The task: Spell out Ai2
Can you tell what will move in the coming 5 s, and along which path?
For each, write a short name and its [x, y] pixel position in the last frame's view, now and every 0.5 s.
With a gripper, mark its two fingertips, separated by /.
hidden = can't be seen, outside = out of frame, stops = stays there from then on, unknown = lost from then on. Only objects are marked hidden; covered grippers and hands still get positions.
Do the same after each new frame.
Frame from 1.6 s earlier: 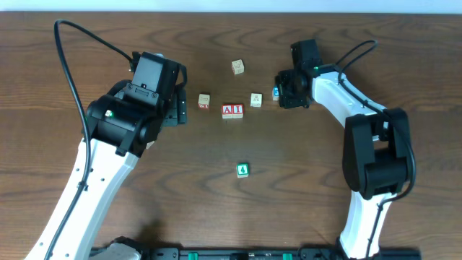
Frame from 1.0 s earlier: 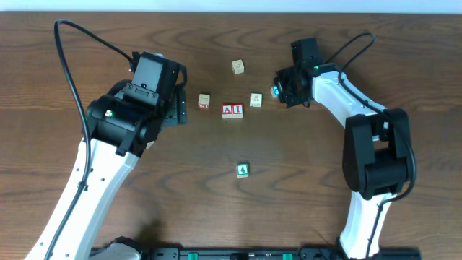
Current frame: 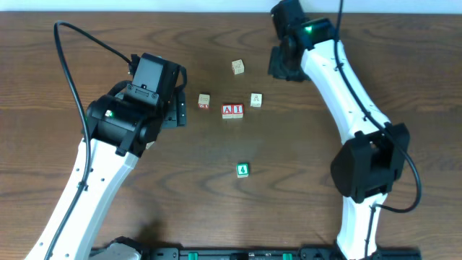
right gripper: [276, 68]/[289, 71] [268, 92]/[282, 93] [260, 115]/[274, 116] [251, 124]/[264, 124] [247, 120]/[260, 120] [249, 114]/[262, 116] [249, 109]/[262, 111] [250, 106]/[262, 108] [252, 106]/[264, 108] [248, 110]/[261, 112] [247, 112]/[261, 115]

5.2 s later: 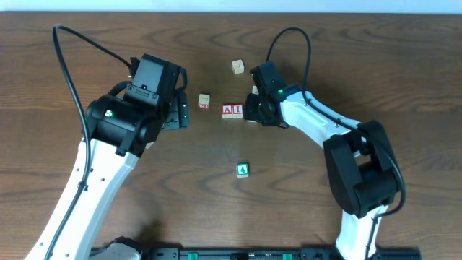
right gripper: [246, 113]/[261, 116] [246, 104]/[264, 108] [252, 105]/[270, 108] [247, 116]/[264, 119] [245, 118]/[262, 120] [245, 116]/[261, 117] [245, 113]/[261, 115] [249, 116]/[266, 117] [256, 110]/[269, 110] [260, 105]/[266, 105] [260, 107]/[264, 107]

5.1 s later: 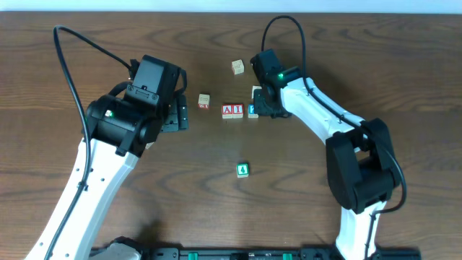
left gripper: [144, 121]/[180, 122] [144, 121]/[180, 122] [144, 121]/[180, 122] [144, 121]/[180, 122] [144, 121]/[180, 122] [144, 121]/[180, 122] [144, 121]/[180, 122] [144, 118]/[181, 119] [96, 149]/[146, 162] [52, 184]/[114, 209] [79, 195]/[133, 216]
right gripper: [261, 108]/[264, 108] [258, 110]/[262, 110] [255, 110]/[258, 110] [254, 110]/[258, 110] [254, 110]/[258, 110] [253, 110]/[257, 110] [254, 110]/[258, 110] [272, 87]/[290, 88] [314, 113]/[354, 109] [350, 151]/[408, 143] [341, 175]/[392, 175]

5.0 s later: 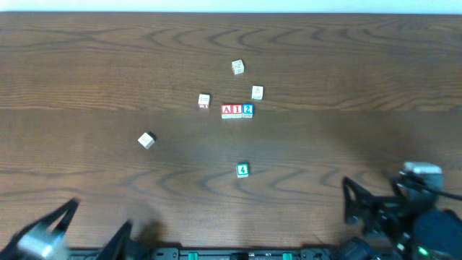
left gripper: [77, 199]/[130, 221] [119, 137]/[177, 142] [135, 140]/[187, 146] [150, 147]/[194, 156] [162, 153]/[201, 165] [159, 155]/[199, 167] [151, 161]/[195, 176] [145, 174]/[189, 190] [142, 181]/[185, 193] [135, 181]/[177, 189] [134, 158]/[178, 164]
right gripper: [345, 178]/[396, 178] [289, 140]/[336, 135] [279, 148]/[321, 140] [272, 160]/[310, 148] [266, 170]/[301, 156] [268, 172]/[304, 157] [278, 166]/[317, 155] [296, 161]/[339, 157] [317, 154]/[358, 158] [321, 152]/[362, 158] [321, 152]/[362, 158]

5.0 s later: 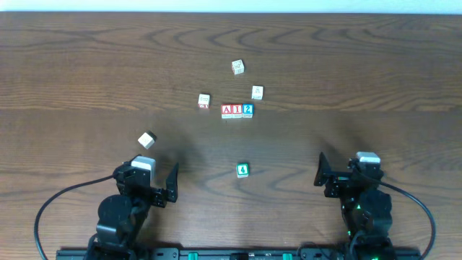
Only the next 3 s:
left gripper: [134, 157]/[178, 162] [136, 143]/[174, 151] [126, 144]/[166, 148] [117, 145]/[158, 146] [113, 145]/[154, 145] stops
right gripper: [321, 152]/[362, 158] [325, 151]/[366, 158] [333, 149]/[375, 156] [340, 147]/[383, 155] stops

